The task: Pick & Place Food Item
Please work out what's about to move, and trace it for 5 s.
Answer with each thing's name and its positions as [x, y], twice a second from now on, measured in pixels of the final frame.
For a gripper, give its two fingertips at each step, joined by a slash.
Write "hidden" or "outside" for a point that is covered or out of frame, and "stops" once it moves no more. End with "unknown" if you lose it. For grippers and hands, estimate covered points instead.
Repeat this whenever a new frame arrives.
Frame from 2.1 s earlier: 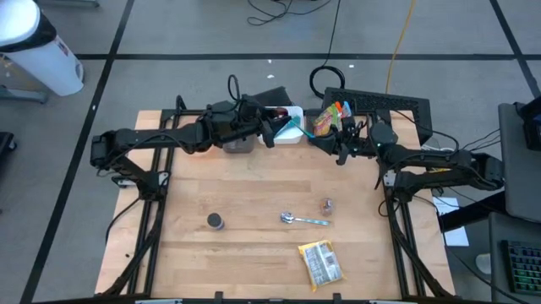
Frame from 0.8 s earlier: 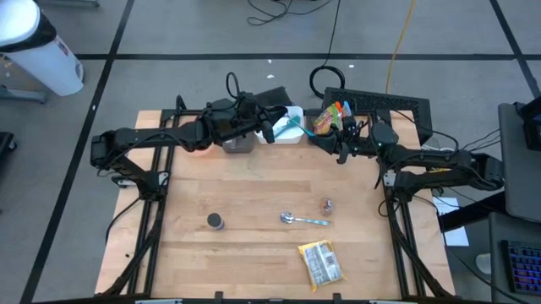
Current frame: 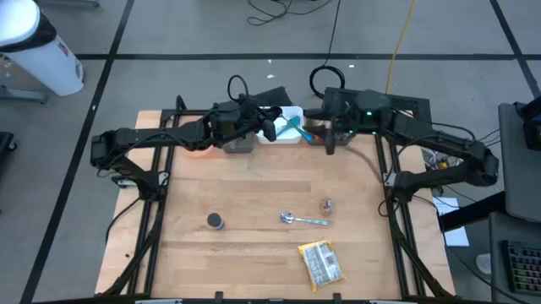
iridescent spoon with blue handle: [295, 126] [293, 125] [294, 125] [294, 125] [295, 124] [299, 117] [295, 107] [288, 119] [284, 119] [278, 104] [273, 88]
robot's left gripper: [281, 109]/[281, 110] [280, 108]/[281, 109] [281, 109]/[282, 109] [281, 109]/[282, 110] [282, 110]/[284, 112] [280, 102]/[282, 106] [255, 103]/[254, 109] [257, 116]/[255, 123] [264, 111]/[264, 117] [252, 91]/[256, 95] [264, 91]/[267, 94]
robot's right gripper: [304, 126]/[306, 117] [289, 129]/[294, 119] [288, 126]/[292, 118] [288, 122]/[289, 122] [289, 122]/[289, 122] [288, 113]/[288, 113] [291, 102]/[291, 102] [280, 124]/[280, 124] [275, 129]/[275, 129] [271, 90]/[271, 90] [263, 88]/[263, 88]

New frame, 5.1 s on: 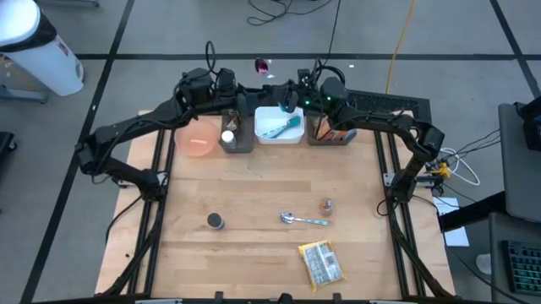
iridescent spoon with blue handle: [271, 85] [272, 86] [274, 90] [269, 101] [269, 101] [268, 106] [269, 115] [270, 125] [270, 133] [270, 133] [274, 127]
robot's left gripper: [264, 91]/[267, 94] [262, 89]/[265, 92] [261, 83]/[263, 86] [260, 78]/[262, 80] [260, 79]/[261, 79] [262, 84]/[262, 85] [262, 99]/[262, 99] [268, 110]/[268, 110] [269, 111]/[269, 112] [269, 112]/[269, 112] [270, 106]/[271, 107]
robot's right gripper: [263, 88]/[263, 88] [267, 85]/[267, 85] [265, 93]/[265, 93] [260, 103]/[260, 103] [260, 103]/[260, 103] [263, 99]/[263, 97] [268, 96]/[267, 92] [267, 100]/[266, 96] [266, 105]/[266, 102] [266, 104]/[266, 103] [266, 99]/[266, 99]

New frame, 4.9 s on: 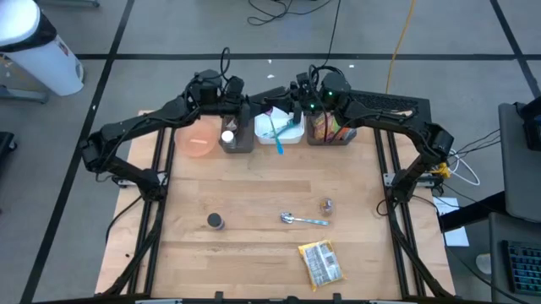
iridescent spoon with blue handle: [273, 130] [276, 117] [277, 101] [276, 99] [276, 99] [273, 97] [270, 106] [269, 103] [282, 110] [284, 114] [285, 118]
robot's left gripper: [270, 108]/[270, 109] [269, 101]/[270, 104] [268, 97]/[271, 101] [278, 107]/[280, 111] [279, 106]/[280, 108] [277, 108]/[277, 108] [271, 118]/[271, 118] [267, 113]/[267, 114] [277, 120]/[277, 120] [276, 128]/[276, 128] [276, 125]/[276, 125]
robot's right gripper: [266, 100]/[266, 100] [272, 88]/[272, 88] [282, 69]/[282, 69] [282, 66]/[282, 66] [282, 67]/[282, 67] [281, 69]/[282, 68] [288, 76]/[288, 73] [296, 78]/[295, 74] [317, 80]/[316, 74] [325, 95]/[325, 91] [333, 106]/[332, 104]

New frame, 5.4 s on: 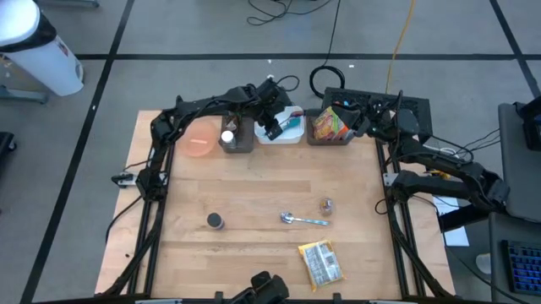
iridescent spoon with blue handle: [286, 121] [284, 125] [282, 129] stops
robot's left gripper: [278, 129]/[278, 129] [276, 133]/[276, 133] [275, 136]/[275, 136] [275, 134]/[275, 134] [274, 133]/[275, 134] [273, 131]/[275, 135] [282, 81]/[287, 89] [244, 72]/[250, 79] [247, 120]/[252, 125] [261, 157]/[263, 160] [257, 146]/[257, 149]
robot's right gripper: [333, 106]/[331, 104] [332, 107]/[331, 104] [331, 107]/[330, 105] [330, 107]/[330, 105] [330, 108]/[330, 106] [329, 110]/[328, 108] [329, 110]/[328, 108] [329, 111]/[328, 108] [325, 116]/[325, 115] [323, 119]/[324, 118] [325, 114]/[326, 113]

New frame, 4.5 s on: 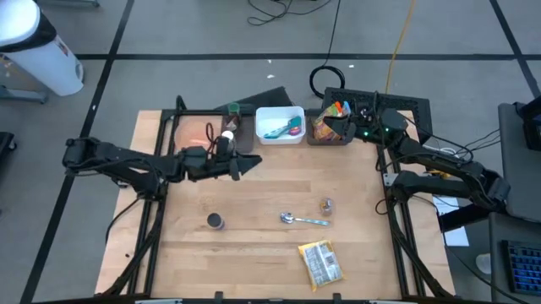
robot's left gripper: [261, 157]/[263, 160] [257, 146]/[257, 149] [207, 135]/[206, 142] [212, 168]/[213, 173] [236, 182]/[237, 189] [262, 197]/[261, 203] [268, 202]/[268, 205] [270, 206]/[269, 210] [273, 203]/[274, 208] [261, 179]/[262, 185] [250, 147]/[252, 155]
robot's right gripper: [323, 119]/[324, 118] [325, 114]/[326, 113] [318, 126]/[320, 125] [307, 136]/[310, 135] [291, 148]/[291, 147] [296, 150]/[293, 149] [324, 181]/[313, 177] [321, 212]/[310, 206] [303, 222]/[297, 206] [307, 200]/[313, 190] [321, 202]/[332, 200]

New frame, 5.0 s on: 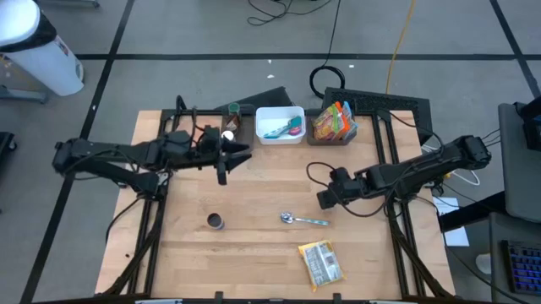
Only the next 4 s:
small clear jar with brown top: hidden hidden hidden hidden hidden hidden [307, 184] [305, 167] [303, 150]
robot's left gripper: [250, 147]/[252, 155] [254, 145]/[255, 153] [255, 146]/[255, 154] [255, 146]/[255, 154] [254, 146]/[255, 154] [254, 146]/[255, 154] [255, 148]/[255, 156] [280, 166]/[280, 174] [288, 152]/[289, 161]
robot's right gripper: [321, 202]/[332, 200] [319, 205]/[331, 203] [319, 208]/[331, 206] [317, 208]/[328, 206] [323, 211]/[333, 209] [319, 209]/[327, 207] [293, 173]/[297, 173] [290, 151]/[290, 151] [299, 146]/[294, 146]

